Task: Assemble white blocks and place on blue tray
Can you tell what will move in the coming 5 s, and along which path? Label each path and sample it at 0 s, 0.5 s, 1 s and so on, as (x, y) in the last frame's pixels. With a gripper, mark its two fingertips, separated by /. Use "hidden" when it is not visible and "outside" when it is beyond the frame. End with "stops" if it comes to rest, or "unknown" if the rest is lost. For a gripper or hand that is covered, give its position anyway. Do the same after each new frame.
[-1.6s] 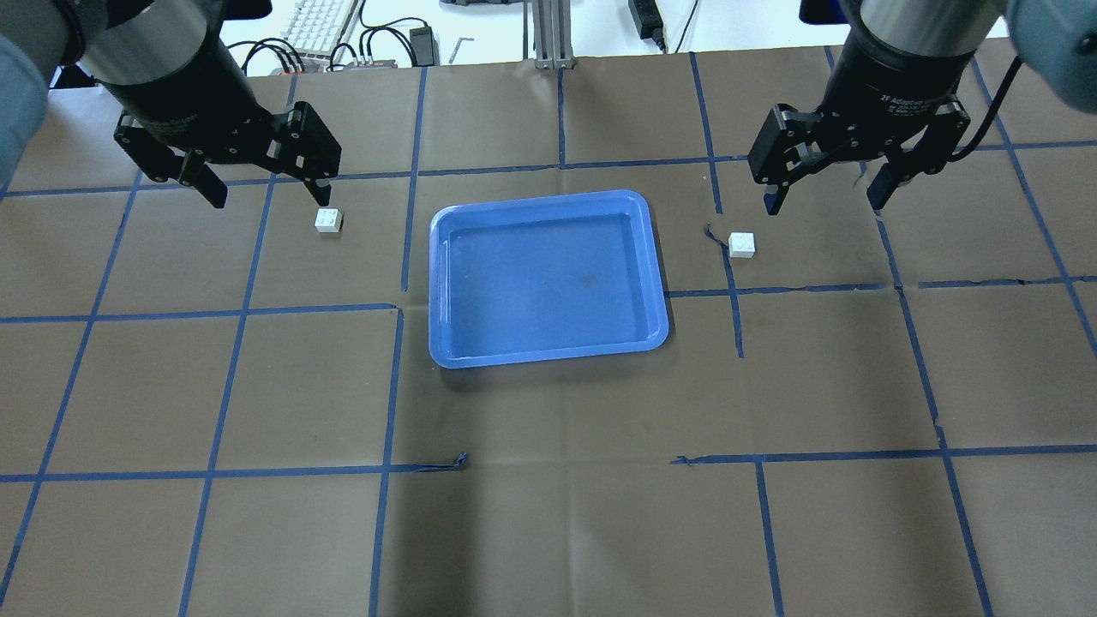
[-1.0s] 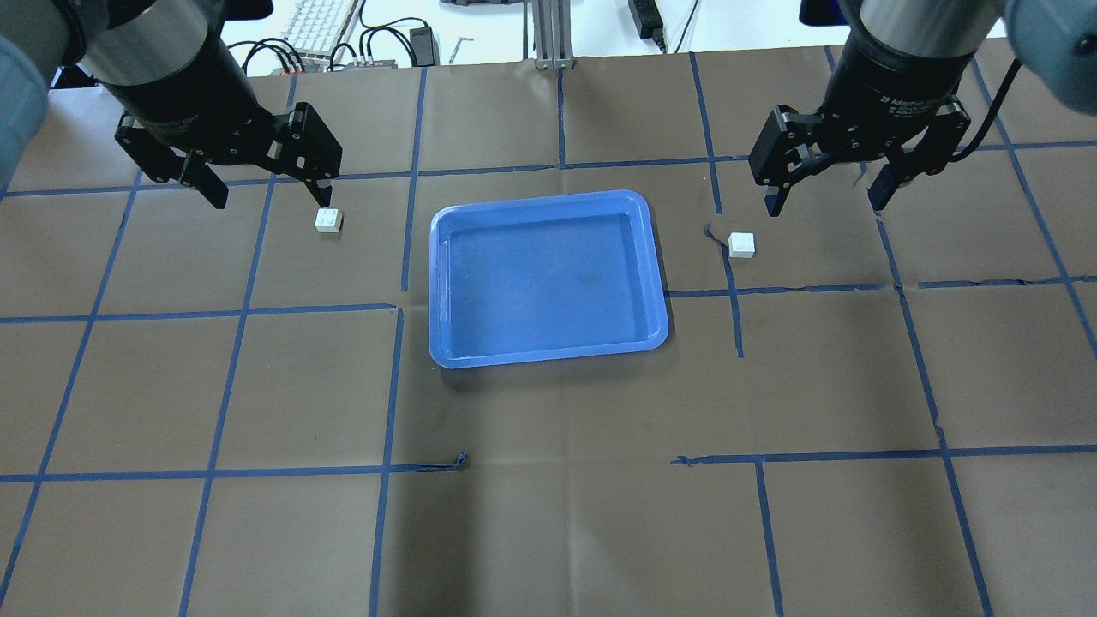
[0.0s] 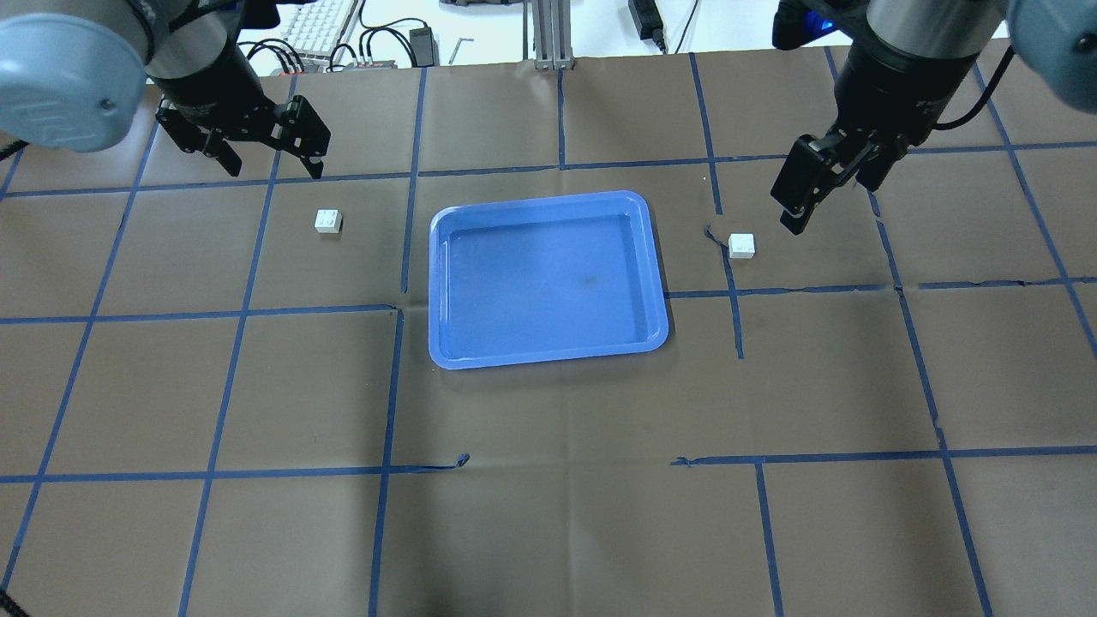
small white block: (327, 221) (327, 221) (327, 221) (330, 221) (328, 210) hidden hidden (528, 286) stops
small white block: (740, 245) (740, 245) (740, 245) (740, 245) (740, 245) (740, 245) (740, 245) (740, 245) (739, 238) (750, 221) (760, 209)
robot's left gripper: (242, 169)/(316, 170) (287, 183)/(343, 185) (307, 215)/(358, 219) (320, 223)/(356, 226) (324, 211)/(343, 216) (410, 194)/(422, 208) (508, 249)/(515, 268) (523, 277)/(527, 297) (522, 281)/(526, 304) (508, 242)/(518, 294) (414, 214)/(429, 274)
robot's right gripper: (792, 223)/(861, 185) (830, 199)/(841, 133) (840, 185)/(823, 121) (809, 205)/(798, 148) (770, 254)/(765, 200) (756, 279)/(750, 228) (746, 273)/(742, 225) (744, 264)/(741, 225) (744, 247)/(743, 227) (751, 228)/(749, 208) (771, 222)/(769, 202)

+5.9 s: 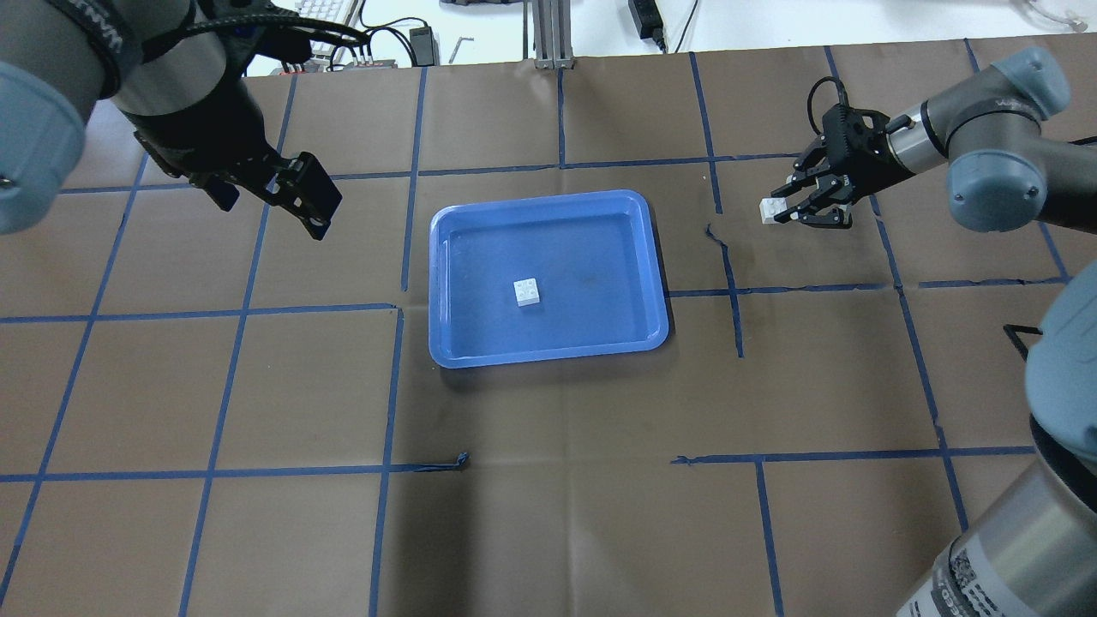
small white block: (773, 209) (702, 198) (610, 203) (579, 238) (564, 263) (554, 278) (550, 283) stops
robot's left gripper: (238, 206)/(321, 230) (221, 198)/(313, 200) (235, 189)/(325, 186) stops
robot's right gripper: (776, 218)/(773, 198) (708, 206)/(706, 185) (612, 212)/(612, 190) (579, 247)/(581, 226) (567, 273)/(568, 252) (555, 289)/(555, 268) (553, 292)/(554, 272) stops

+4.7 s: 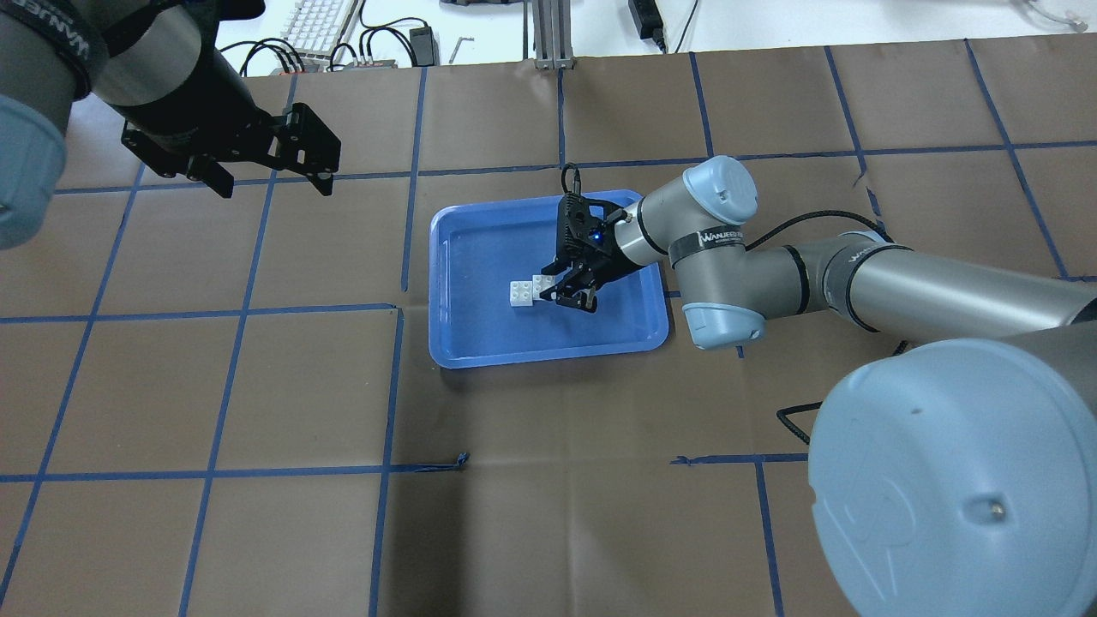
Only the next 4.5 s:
robot's right gripper: (545, 295)/(547, 275) (546, 298)/(547, 277) (546, 300)/(547, 279) (546, 300)/(547, 278) (546, 304)/(548, 274) (556, 290)/(564, 242) (613, 247)/(636, 199) (712, 212)/(763, 179) (742, 199)/(826, 193) (749, 199)/(840, 194)

